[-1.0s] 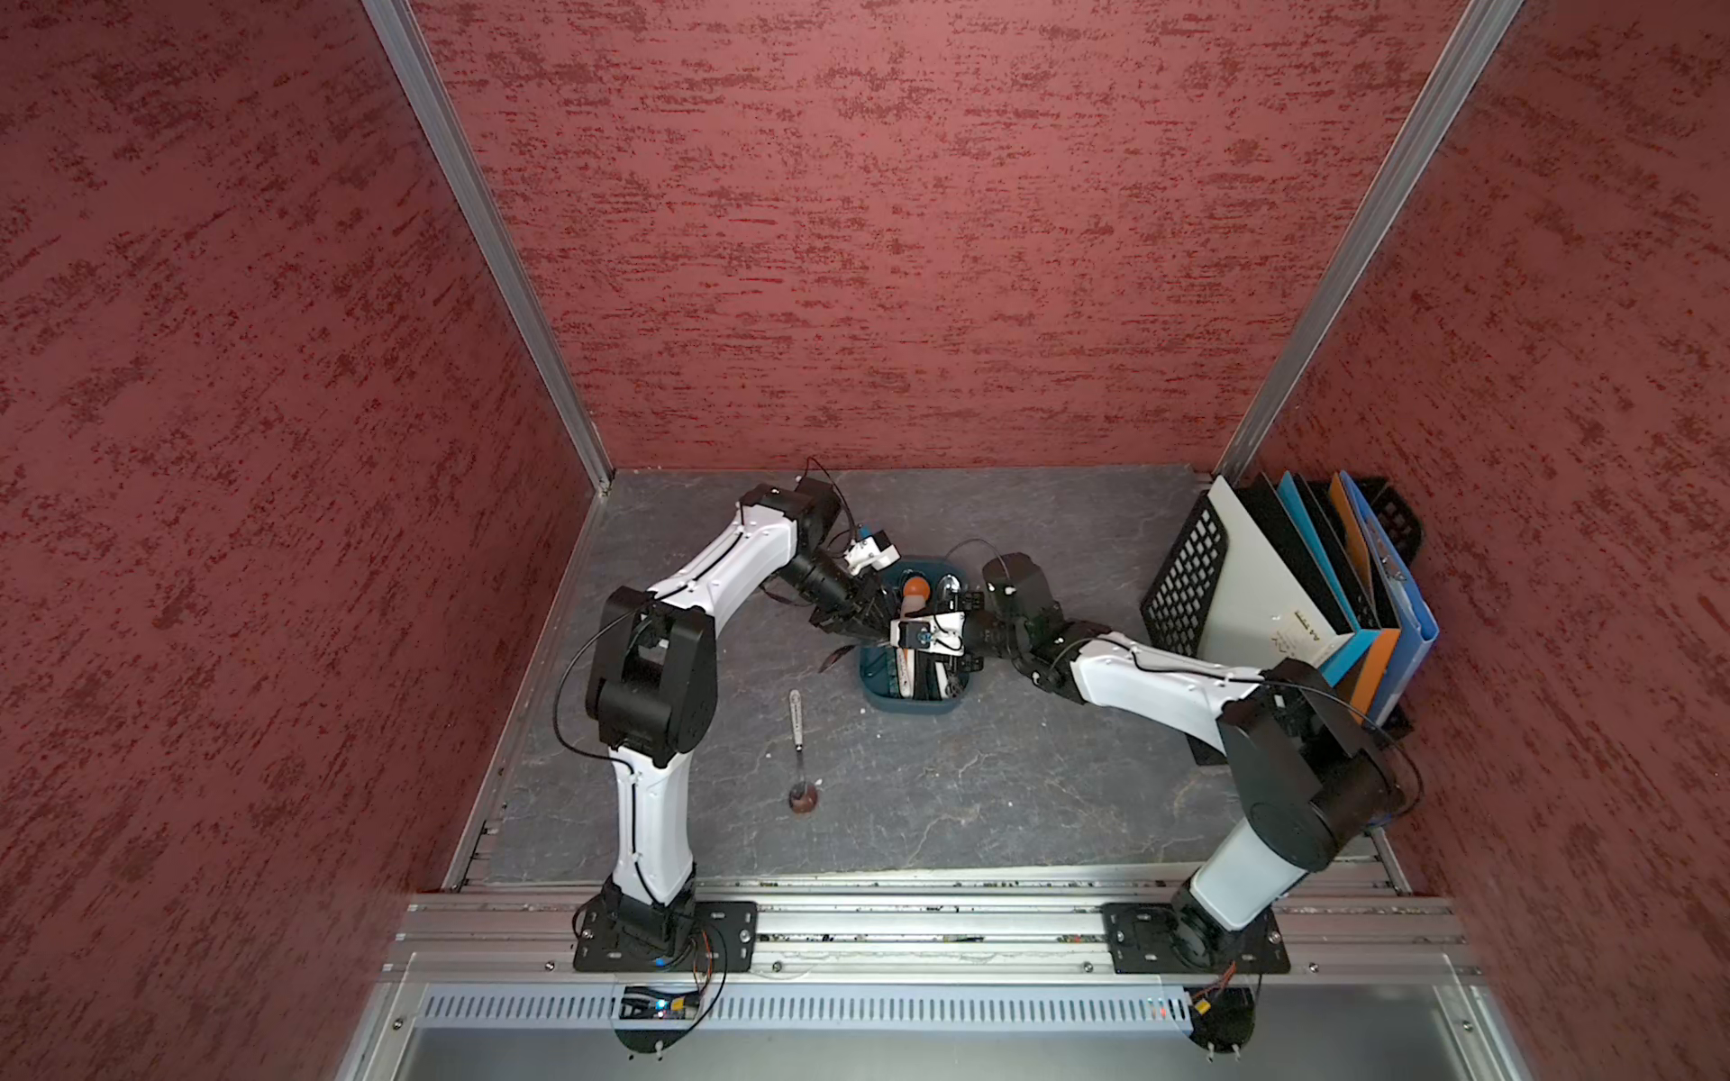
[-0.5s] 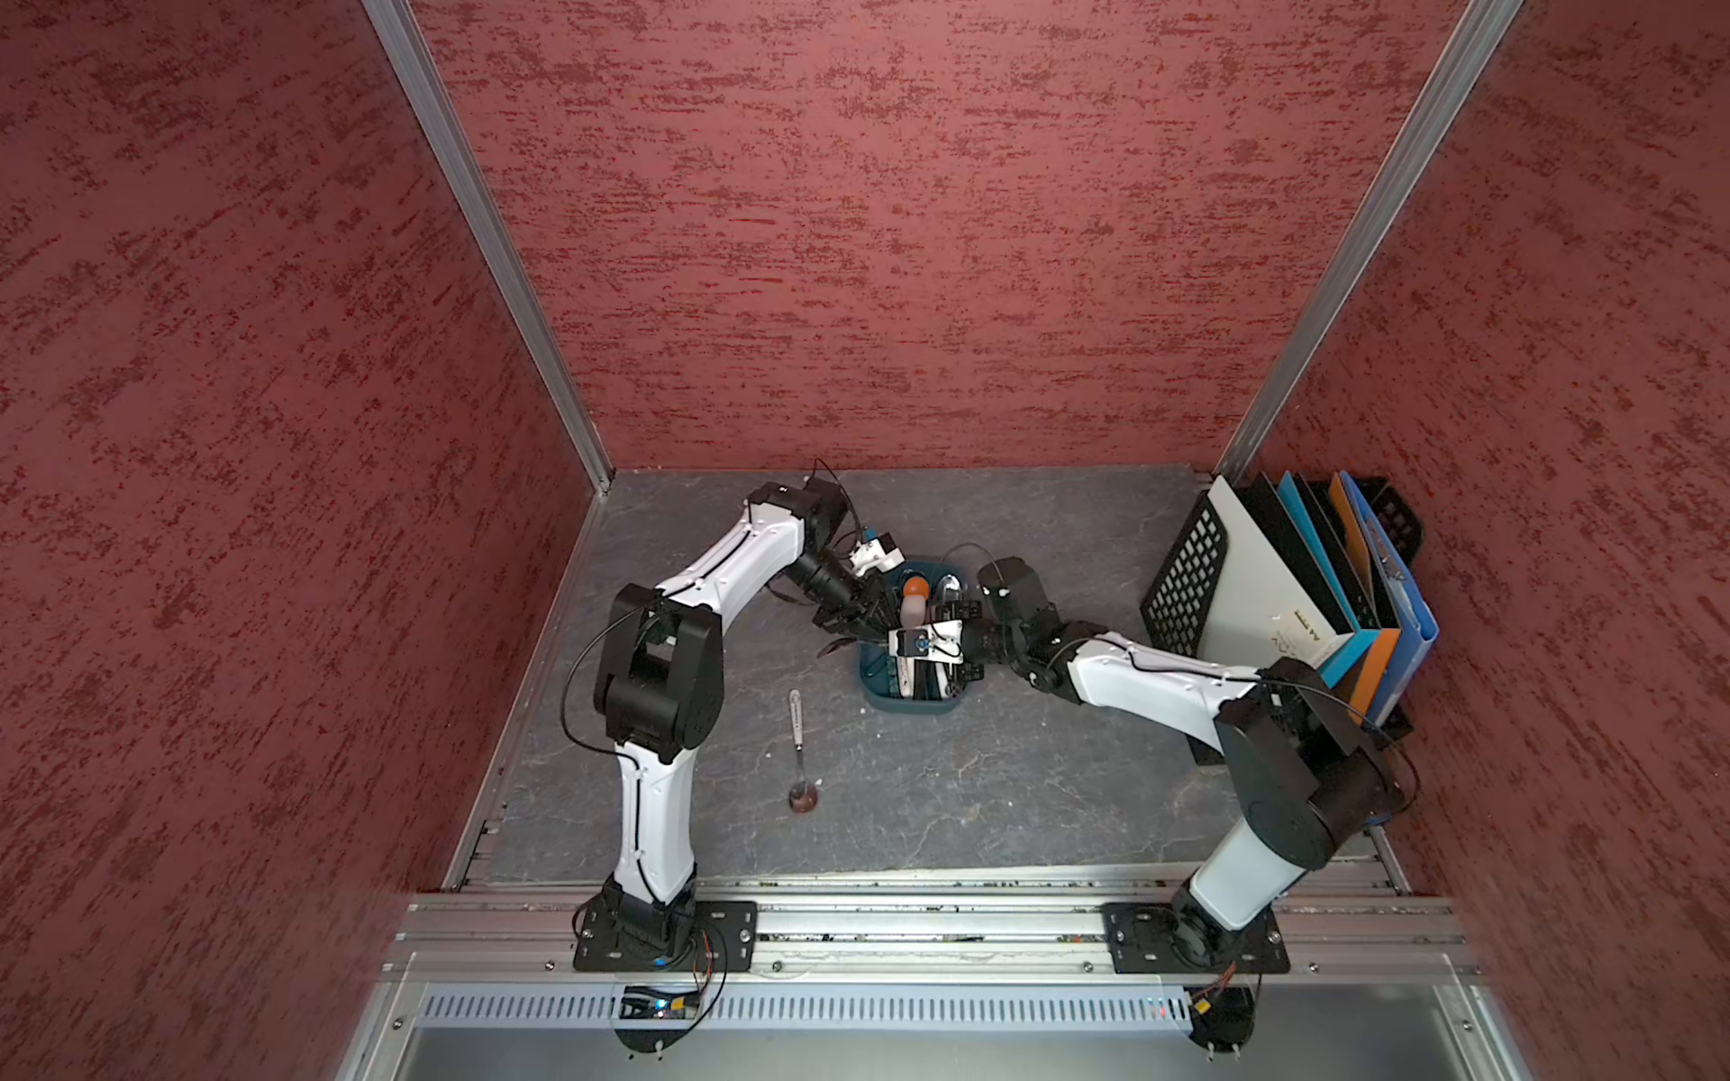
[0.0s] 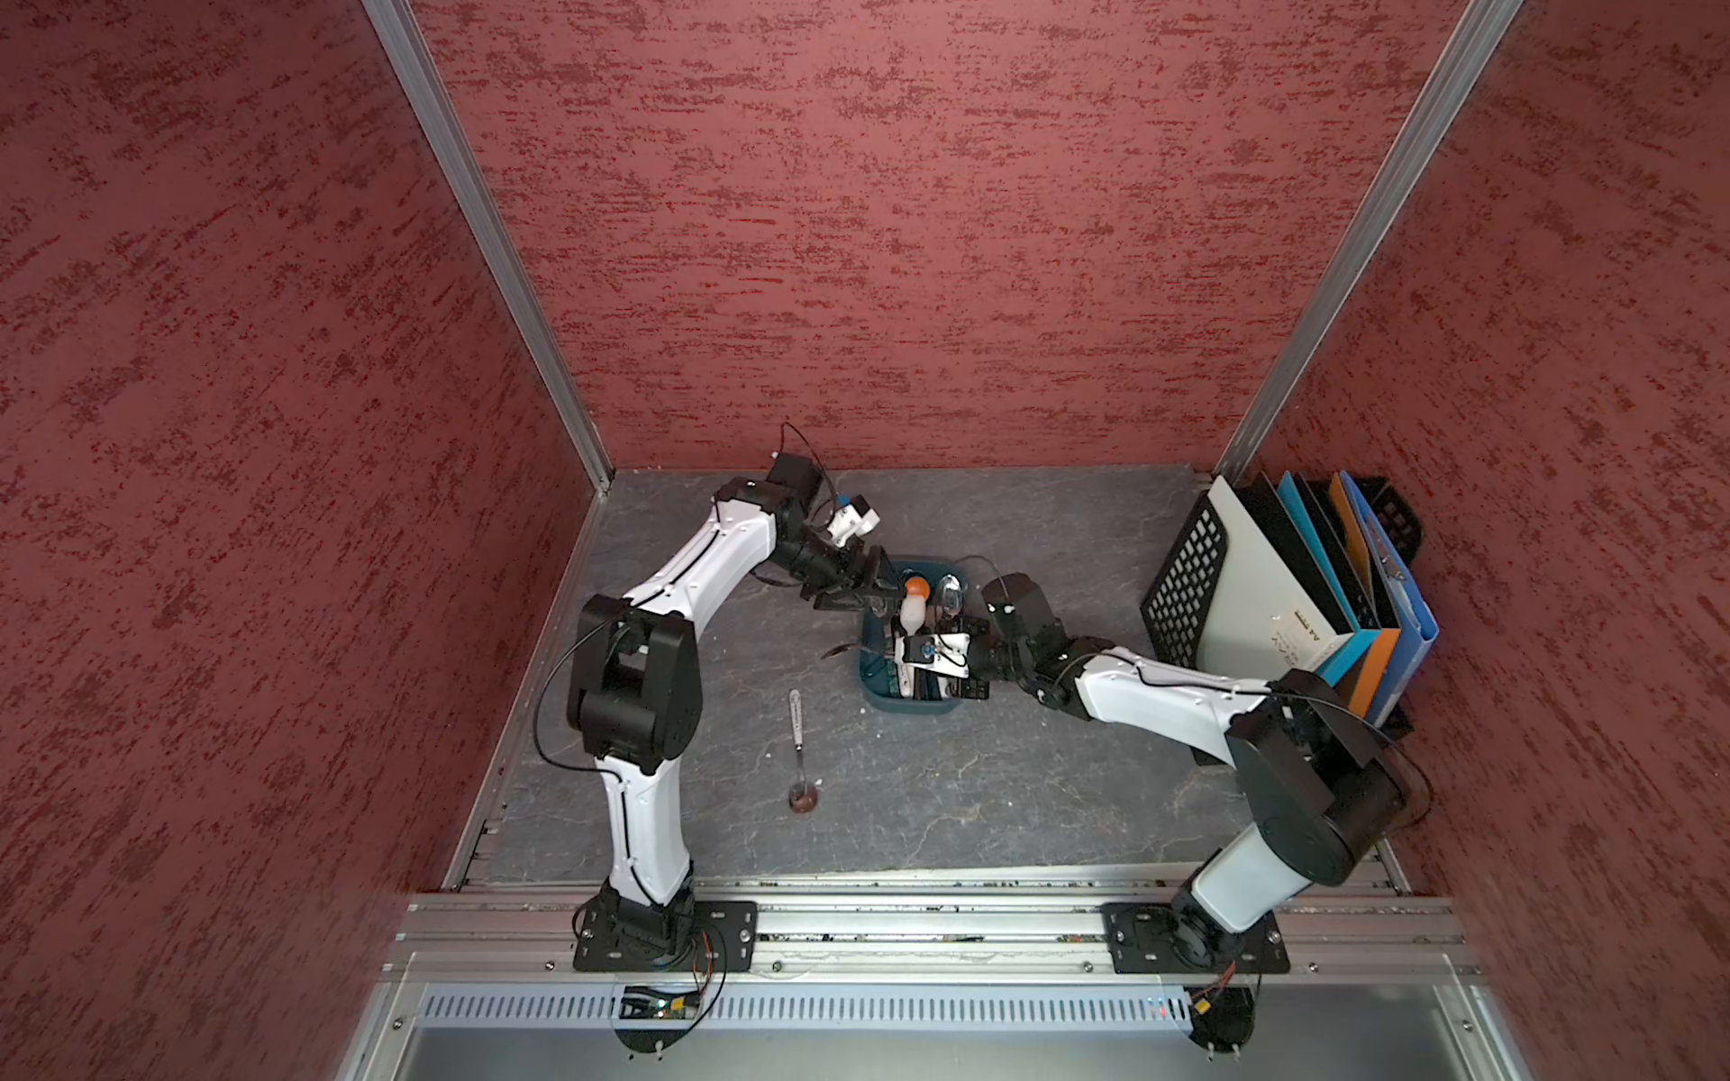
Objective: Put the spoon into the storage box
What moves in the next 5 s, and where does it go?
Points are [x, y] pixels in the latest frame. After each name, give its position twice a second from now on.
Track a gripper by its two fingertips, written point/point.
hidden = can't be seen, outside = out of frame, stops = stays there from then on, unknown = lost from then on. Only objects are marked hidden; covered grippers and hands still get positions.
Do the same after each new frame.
metal spoon with white handle: [800, 754] [800, 754] [800, 754] [801, 754] [802, 754] [804, 754] [815, 712] [838, 605] [887, 532] [900, 527] [909, 523]
robot's left gripper: [869, 606]/[904, 595] [751, 582]/[800, 572] [762, 662]/[807, 655] [779, 697]/[819, 689] [780, 714]/[817, 706] [795, 718]/[807, 715] [793, 709]/[801, 707] [804, 583]/[808, 577] [846, 524]/[847, 518] [874, 518]/[874, 511] [875, 519]/[875, 512]
robot's right gripper: [911, 663]/[911, 658] [910, 649]/[912, 645] [912, 661]/[915, 660] [922, 666]/[930, 666] [918, 659]/[942, 660] [929, 636]/[953, 632] [926, 627]/[948, 620] [904, 586]/[932, 583] [899, 535]/[923, 544] [888, 526]/[911, 533] [892, 498]/[912, 509]

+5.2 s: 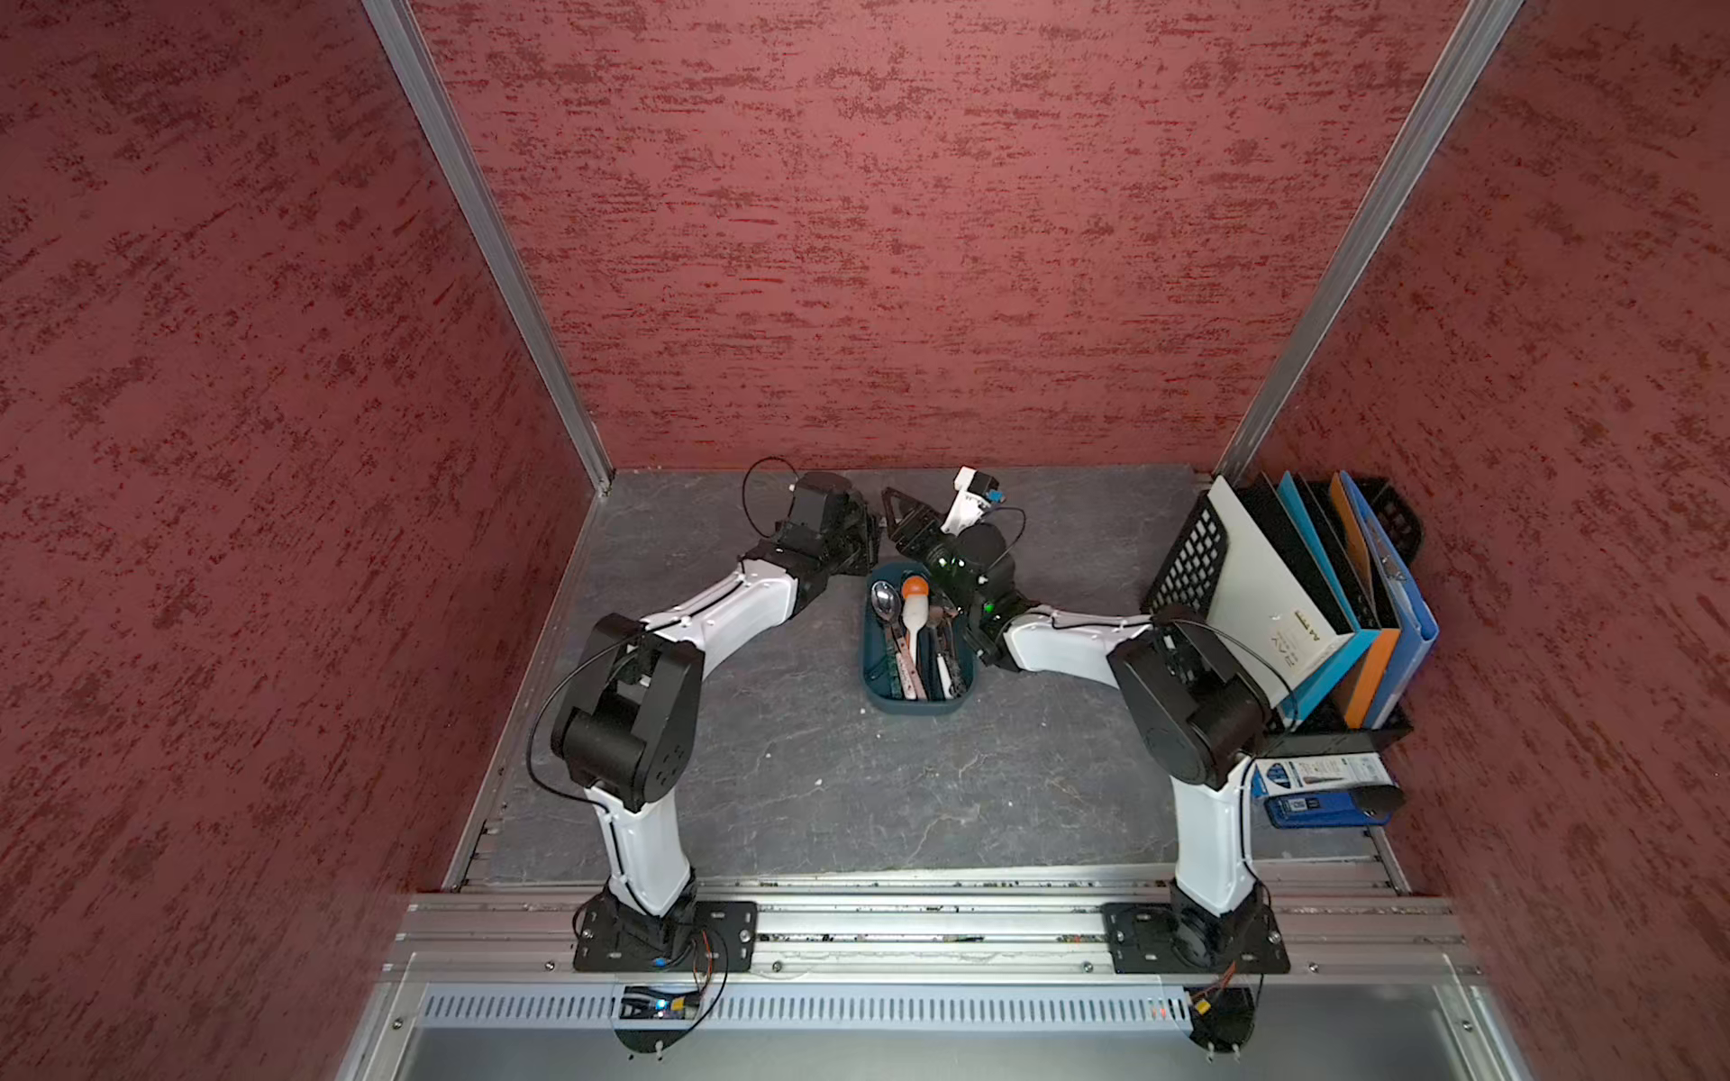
metal spoon with white handle: [911, 522] [911, 519] [913, 517] [914, 514] [916, 513] [939, 534] [914, 578] [916, 644] [914, 661] stops
robot's left gripper: [879, 524]/[878, 517] [880, 521]/[879, 513] [872, 520]/[871, 513] [875, 515]/[874, 507] [882, 518]/[882, 511] [880, 550]/[889, 492] [770, 556]/[813, 513] [744, 584]/[800, 553] [728, 583]/[787, 561] [682, 633]/[746, 619] [656, 624]/[719, 611]
robot's right gripper: [892, 490]/[907, 500] [898, 496]/[911, 510] [902, 509]/[910, 529] [909, 513]/[917, 532] [910, 502]/[913, 508] [945, 521]/[947, 524] [905, 568]/[907, 569] [909, 654]/[914, 656] [909, 632]/[947, 633] [1000, 627]/[1054, 608] [1076, 605]/[1133, 600]

